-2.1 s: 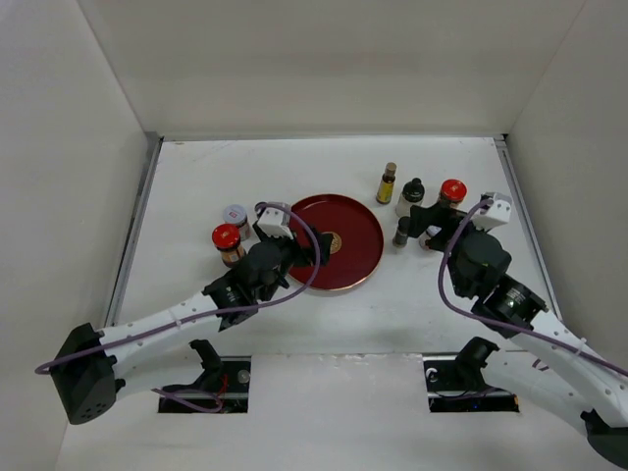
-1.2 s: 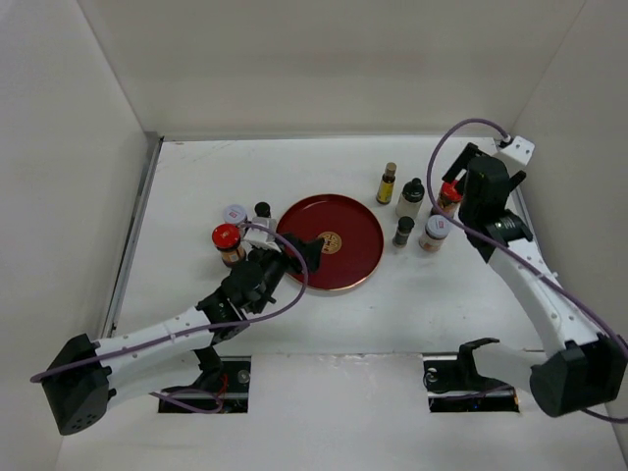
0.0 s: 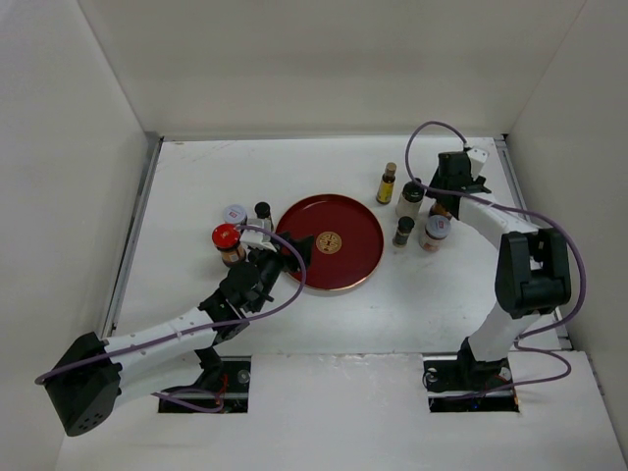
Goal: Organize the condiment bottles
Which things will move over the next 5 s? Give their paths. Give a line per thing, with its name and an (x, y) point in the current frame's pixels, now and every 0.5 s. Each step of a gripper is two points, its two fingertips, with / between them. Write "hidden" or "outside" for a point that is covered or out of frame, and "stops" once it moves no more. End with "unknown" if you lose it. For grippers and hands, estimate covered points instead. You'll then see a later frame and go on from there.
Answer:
red-lidded sauce jar: (449, 198) hidden (394, 178) (365, 188) (338, 197) stops
red-lidded sauce jar: (229, 244) (229, 244) (229, 244) (229, 244) (229, 244) (229, 244) (229, 244) hidden hidden (252, 204) hidden
robot's left gripper: (289, 231)/(311, 235) (290, 232)/(312, 235) (287, 232)/(309, 235) (276, 230)/(298, 231) (272, 229)/(294, 229) (256, 226)/(279, 224) (212, 235)/(247, 220) (209, 241)/(241, 227) (217, 244)/(241, 234) (237, 208)/(264, 200) (287, 203)/(312, 202)
robot's right gripper: (439, 192)/(462, 202) (454, 179)/(479, 190) (387, 155)/(417, 158) (327, 197)/(352, 193) (325, 184)/(351, 184) (334, 186)/(364, 187) (356, 214)/(378, 214) (350, 221)/(378, 222) (350, 220)/(378, 221) (351, 220)/(378, 221) (357, 217)/(383, 219)

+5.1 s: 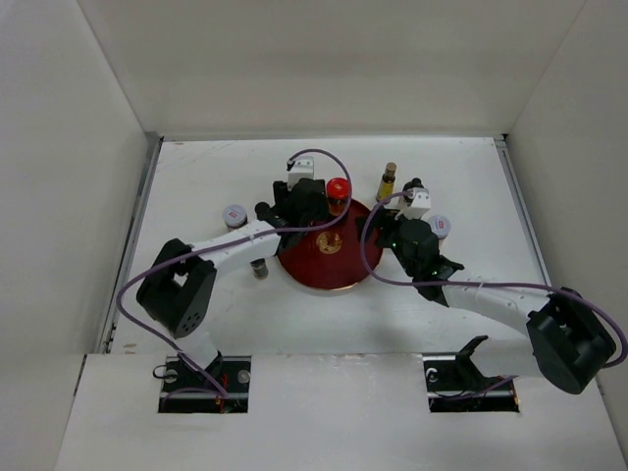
robot's left gripper: (291, 203)/(316, 203) (296, 195)/(325, 195) (266, 188)/(301, 181) (216, 214)/(243, 199) (223, 213)/(236, 205) (217, 219)/(242, 204) (225, 223)/(245, 213) (219, 220)/(242, 208) (218, 219)/(239, 210) (214, 210)/(237, 199) (282, 221)/(305, 218)

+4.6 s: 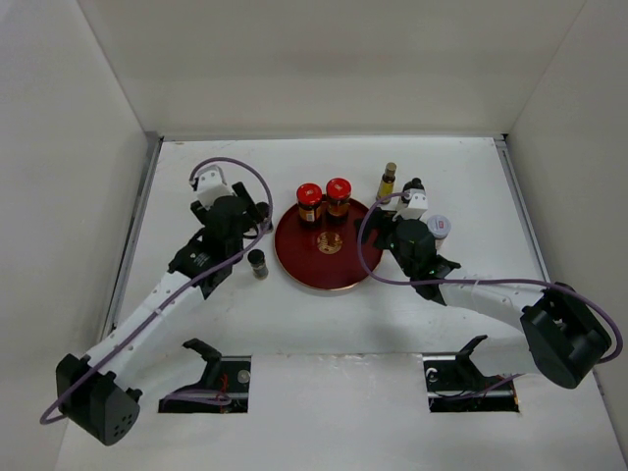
slim yellow-labelled bottle: (387, 184) (387, 184) (387, 184) (387, 184) (387, 184) (387, 184) (387, 184) (387, 184) (382, 179) (369, 187) (360, 202)
robot's left gripper: (226, 211)/(250, 202) (285, 224)/(308, 221) (291, 227)/(314, 225) (290, 222)/(320, 220) (274, 208)/(308, 203) (233, 236)/(261, 224) stops
robot's right gripper: (356, 220)/(383, 221) (356, 220)/(383, 221) (356, 220)/(383, 221) (357, 216)/(385, 217) (376, 199)/(381, 199) (394, 167)/(419, 172) (381, 164)/(404, 165) (384, 166)/(397, 167) (387, 162)/(397, 162) (365, 168)/(376, 168) (355, 187)/(365, 186)

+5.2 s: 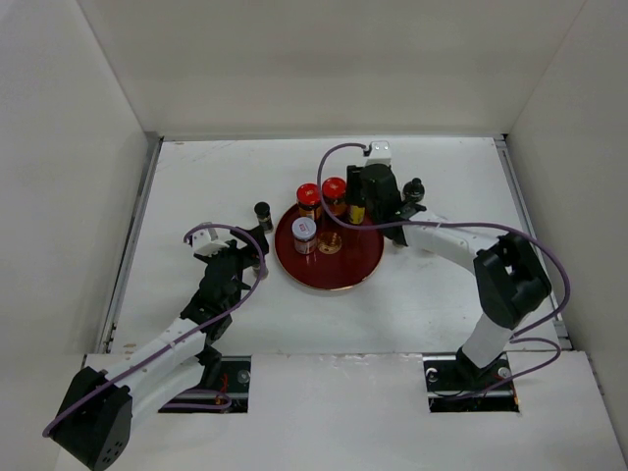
black-capped bottle of white seasoning: (410, 197) (410, 197) (405, 198) (395, 199) (386, 201) (352, 224) (332, 233) stops
robot's left gripper: (233, 239)/(259, 226) (233, 239)/(259, 226) (233, 239)/(259, 226) (233, 238)/(259, 225) (233, 238)/(259, 225) (229, 240)/(254, 226) (227, 244)/(252, 229) (238, 221)/(257, 212) (249, 213)/(271, 207) (253, 209)/(270, 206) (256, 198)/(271, 196)
robot's right gripper: (348, 186)/(368, 185) (364, 185)/(389, 185) (401, 187)/(431, 193) (401, 188)/(422, 192) (402, 179)/(425, 182) (336, 232)/(357, 227) (317, 223)/(345, 216) (347, 214)/(352, 213) (354, 229)/(372, 227) stops

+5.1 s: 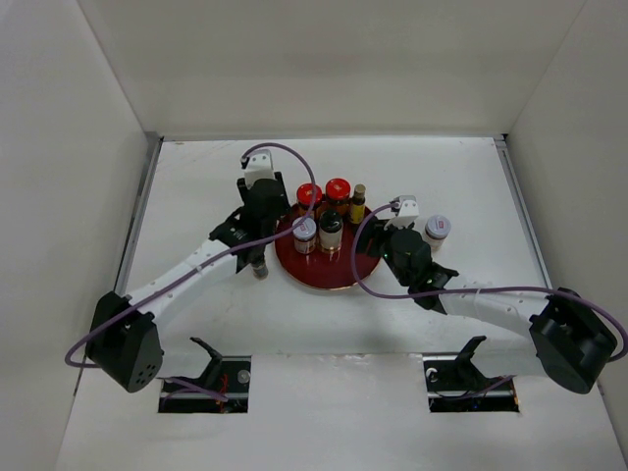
small black-capped spice shaker: hidden hidden hidden hidden hidden (402, 232) (402, 232) (402, 232) hidden (361, 228) (361, 228)
robot's left gripper: (262, 195)/(278, 193) (276, 212)/(291, 212) (275, 219)/(295, 218) (268, 221)/(297, 217) (246, 228)/(275, 220) (233, 247)/(259, 236) stops
robot's right gripper: (353, 228)/(371, 226) (353, 228)/(371, 226) (351, 228)/(372, 226) (353, 227)/(375, 225) (385, 215)/(393, 216) (421, 213)/(445, 221) (397, 218)/(422, 221) (394, 216)/(410, 217) (358, 211)/(374, 210) (346, 219)/(372, 217) (405, 193)/(435, 202)

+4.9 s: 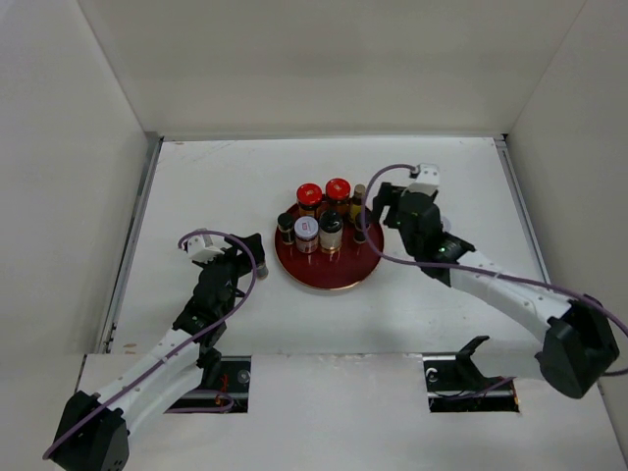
white-lidded jar: (435, 233) hidden hidden (395, 250) (356, 258) (347, 254) stops
robot's left gripper: (234, 246)/(256, 234) (233, 246)/(256, 235) (233, 246)/(256, 234) (233, 246)/(256, 234) (232, 246)/(254, 234) (233, 248)/(254, 236) (228, 247)/(250, 235) (239, 257)/(265, 251) (244, 256)/(262, 253) (250, 236)/(267, 234) (288, 243)/(304, 244)
robot's right gripper: (375, 199)/(404, 202) (425, 213)/(456, 224) (429, 220)/(450, 229) (412, 229)/(436, 235) (349, 246)/(373, 245) (335, 243)/(359, 240) (325, 231)/(358, 226) (351, 235)/(377, 232) (348, 233)/(374, 230) (348, 232)/(374, 230) (354, 232)/(381, 230)

